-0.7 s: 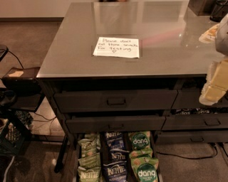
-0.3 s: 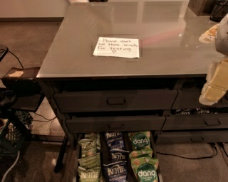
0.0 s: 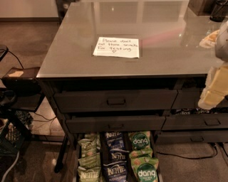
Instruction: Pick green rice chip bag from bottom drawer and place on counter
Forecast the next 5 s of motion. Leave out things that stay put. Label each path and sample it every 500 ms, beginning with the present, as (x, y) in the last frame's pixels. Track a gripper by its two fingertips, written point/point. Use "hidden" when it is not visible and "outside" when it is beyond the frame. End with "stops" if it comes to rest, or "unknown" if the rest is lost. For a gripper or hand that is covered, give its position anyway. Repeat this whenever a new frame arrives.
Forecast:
robot gripper: (200, 44)/(202, 106) (192, 74)/(190, 129) (181, 101)/(180, 149) (171, 120)/(172, 163) (171, 121)/(171, 164) (170, 126)/(172, 167) (170, 132)/(174, 170) (171, 140)/(176, 174) (172, 147)/(175, 180) (169, 151)/(172, 181) (161, 152)/(166, 181)

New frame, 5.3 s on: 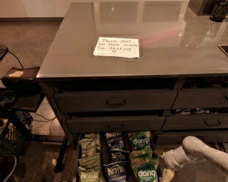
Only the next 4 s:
robot gripper: (155, 151)/(162, 181) (152, 150)/(158, 181) (150, 149)/(156, 181) (150, 151)/(156, 181) (149, 154)/(154, 180) (149, 159)/(151, 178) (149, 163)/(150, 178) (148, 163)/(149, 177) (148, 162)/(149, 176)

